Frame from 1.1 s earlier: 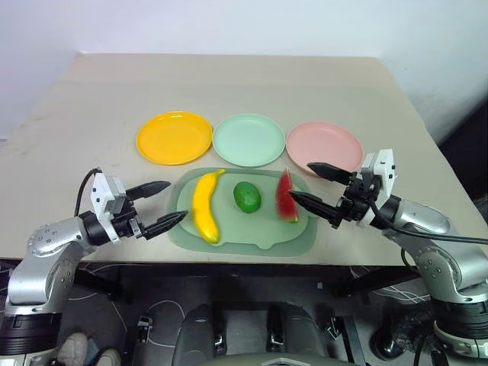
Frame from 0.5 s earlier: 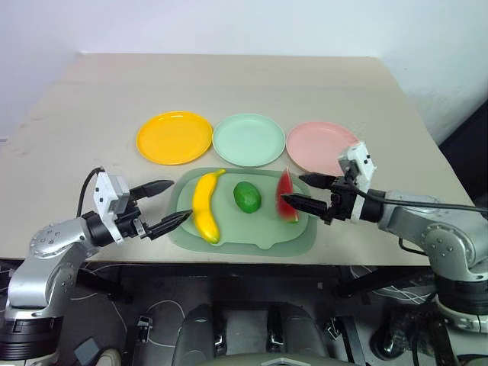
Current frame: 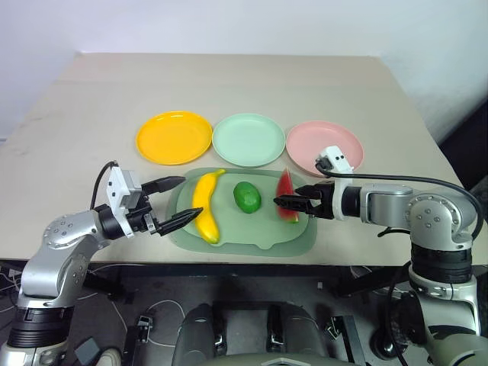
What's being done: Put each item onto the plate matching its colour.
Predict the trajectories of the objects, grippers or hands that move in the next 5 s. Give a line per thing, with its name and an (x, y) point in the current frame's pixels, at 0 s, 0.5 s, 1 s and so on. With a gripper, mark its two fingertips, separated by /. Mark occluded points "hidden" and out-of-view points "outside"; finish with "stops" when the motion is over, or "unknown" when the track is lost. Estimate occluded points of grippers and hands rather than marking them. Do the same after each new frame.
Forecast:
red watermelon slice: (287, 197) (285, 199) (291, 202) (315, 143) stops
green lime: (246, 197) (246, 197) (246, 197) (246, 197) (243, 197) (242, 197) (241, 197) (241, 197) (240, 194) (239, 149) (240, 141)
left gripper: (186, 178)/(204, 208) (192, 178)/(209, 208) (190, 177)/(207, 207) (188, 178)/(206, 207) (181, 177)/(200, 206) (177, 176)/(196, 205) (174, 175)/(193, 204) (175, 174)/(195, 203) (175, 175)/(195, 203) (173, 176)/(195, 203) (167, 174)/(192, 200)
right gripper: (294, 191)/(273, 200) (298, 193)/(275, 204) (294, 197)/(278, 208) (316, 143)/(303, 149) (308, 145)/(293, 155) (296, 149)/(280, 165) (280, 158)/(263, 178) (253, 188)/(234, 204) (250, 189)/(235, 204) (246, 148)/(231, 158) (248, 141)/(230, 152)

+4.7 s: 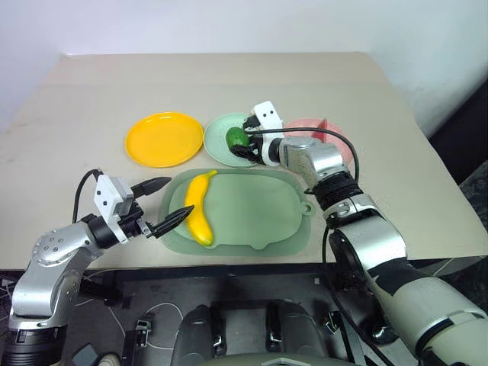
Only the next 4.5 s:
green lime: (238, 140) (242, 142) (244, 143) (246, 143) stops
yellow banana: (198, 207) (198, 207) (199, 207) (201, 207) (203, 206) (203, 207) (191, 178) (171, 140) (161, 138) (154, 146)
left gripper: (172, 178)/(194, 206) (163, 171)/(190, 196) (167, 174)/(194, 192) (178, 184)/(204, 193) (188, 194)/(214, 194) (194, 197)/(213, 197) (182, 171)/(199, 170) (160, 135)/(176, 133) (158, 131)/(181, 129) (162, 136)/(194, 134)
right gripper: (246, 140)/(230, 149) (249, 141)/(230, 154) (261, 147)/(241, 163) (277, 157)/(259, 175) (293, 167)/(276, 187) (298, 168)/(281, 188) (289, 160)/(272, 179) (281, 156)/(263, 175) (280, 155)/(261, 173) (279, 154)/(259, 172)

